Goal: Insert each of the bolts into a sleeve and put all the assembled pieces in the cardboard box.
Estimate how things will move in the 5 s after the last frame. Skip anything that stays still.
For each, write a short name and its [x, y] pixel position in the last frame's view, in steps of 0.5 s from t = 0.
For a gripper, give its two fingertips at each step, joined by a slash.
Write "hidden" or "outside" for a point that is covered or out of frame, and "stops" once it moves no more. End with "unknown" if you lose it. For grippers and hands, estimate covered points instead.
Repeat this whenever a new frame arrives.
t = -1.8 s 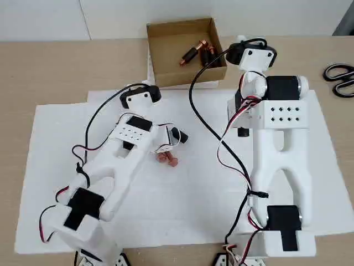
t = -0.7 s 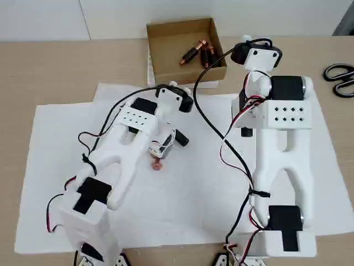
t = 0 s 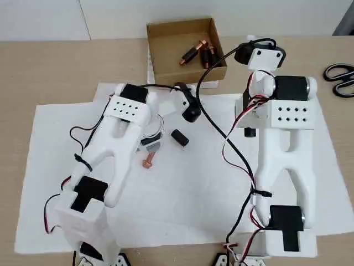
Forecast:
copper bolt: [153, 151] [153, 151] [153, 151] [153, 151] [153, 151] [153, 151] [153, 151] [153, 151] [152, 150] [157, 150] [163, 142]
left gripper: [148, 146]/[154, 152] [146, 129]/[160, 134] [142, 131]/[155, 126] [133, 136]/[149, 129] [140, 145]/[160, 139] [148, 155]/[167, 151] [148, 155]/[166, 154] [146, 149]/[164, 152] [146, 154]/[155, 158] [151, 156]/[158, 160] [151, 146]/[155, 152]

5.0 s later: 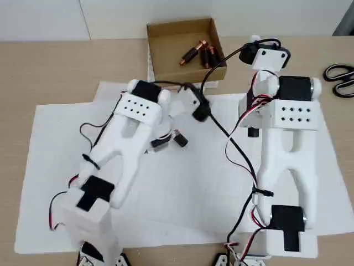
copper bolt: [163, 142] [155, 156] [160, 167] stops
left gripper: [151, 146]/[155, 152] [145, 155]/[145, 163] [148, 157]/[149, 165] [144, 139]/[157, 142] [139, 156]/[169, 150] [135, 170]/[157, 166] [148, 177]/[168, 173] [147, 173]/[167, 169] [145, 163]/[166, 158] [144, 156]/[161, 153] [142, 148]/[150, 149]

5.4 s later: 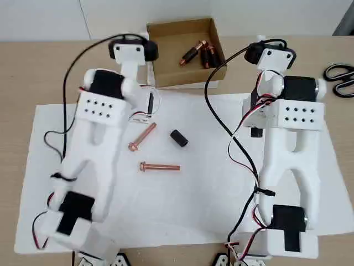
black sleeve: [257, 129] [257, 129] [251, 127] [252, 127] [251, 124] stops
left gripper: [135, 119]/[143, 121] [110, 112]/[118, 114] [134, 133]/[144, 136] [148, 148]/[167, 147] [158, 163]/[190, 161] [153, 165]/[185, 160] [150, 172]/[181, 164] [145, 174]/[176, 165] [143, 172]/[174, 161] [144, 174]/[174, 162] [151, 178]/[172, 171]
right gripper: [251, 125]/[263, 125] [251, 125]/[263, 125] [245, 124]/[257, 124] [245, 123]/[258, 123] [245, 120]/[257, 120] stops

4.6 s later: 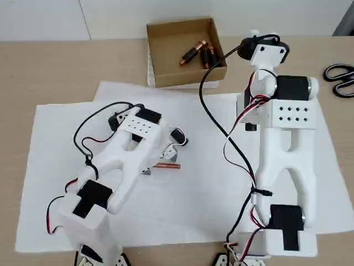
copper bolt: [160, 165] [159, 167] [157, 168] [155, 165] [155, 165] [155, 165] [155, 165] [155, 165] [151, 165] [151, 166] [155, 167]
black sleeve: [179, 137] hidden hidden hidden [174, 145] [174, 145] [174, 145] [174, 145] [171, 147] [171, 147] [174, 147]
white paper sheet: [168, 160] [165, 162] [163, 165] stops
left gripper: [144, 174]/[174, 162] [153, 179]/[171, 173] [158, 181]/[167, 180] [152, 171]/[162, 171] [146, 159]/[155, 161] [139, 155]/[148, 158] [133, 154]/[145, 154] [138, 163]/[155, 161] [141, 166]/[154, 165] [146, 165]/[153, 166] [151, 165]/[157, 168]

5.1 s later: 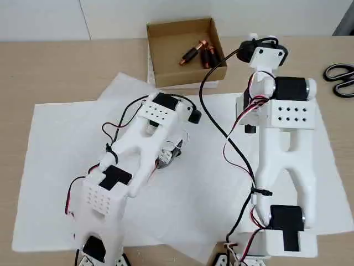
copper bolt: [155, 167] [156, 167] [157, 168] [159, 167] [159, 158] [167, 151] [161, 134] [157, 118] [165, 107] [175, 95] [191, 90]
black sleeve: [175, 147] [175, 147] [175, 147] hidden [166, 139] hidden hidden [164, 134] stops
white paper sheet: [162, 166] [162, 166] [164, 165] [165, 163] [161, 156] stops
left gripper: [152, 165]/[158, 168] [153, 165]/[159, 169] [154, 166]/[161, 169] [155, 166]/[163, 166] [155, 157]/[162, 157] [163, 149]/[171, 149] [157, 131]/[164, 131] [154, 114]/[161, 115] [162, 102]/[169, 103] [171, 91]/[179, 91] [187, 89]/[196, 90]
right gripper: [244, 121]/[256, 121] [244, 121]/[256, 121] [245, 121]/[258, 121] [248, 121]/[260, 121] [247, 121]/[259, 121] [248, 121]/[260, 121] [252, 118]/[265, 118] [251, 118]/[264, 118] [227, 133]/[240, 131] [207, 146]/[220, 143] [204, 153]/[217, 149]

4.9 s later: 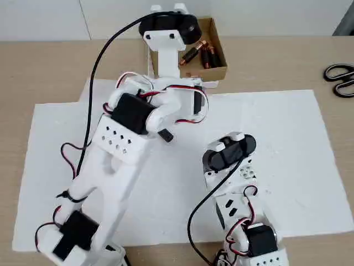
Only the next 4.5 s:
copper bolt: [188, 86] [204, 102] [209, 109] [195, 98] [194, 99] [189, 91] [184, 89] [184, 98] [193, 106] [195, 101]
black sleeve: hidden hidden hidden [206, 149] [206, 147] [210, 137] [213, 131] [212, 132] [212, 134] [204, 137]
left gripper: [184, 86]/[192, 86] [200, 102]/[209, 103] [205, 109]/[214, 110] [190, 97]/[200, 98] [190, 99]/[199, 99] [184, 88]/[194, 89] [179, 85]/[190, 87] [179, 92]/[190, 94] [190, 100]/[201, 103] [190, 95]/[201, 98]
right gripper: [206, 154]/[218, 150] [199, 149]/[212, 145] [197, 150]/[211, 145] [198, 146]/[211, 142] [198, 146]/[212, 142] [202, 134]/[216, 130] [204, 127]/[218, 123] [204, 128]/[218, 124] [204, 130]/[217, 126] [196, 134]/[209, 128]

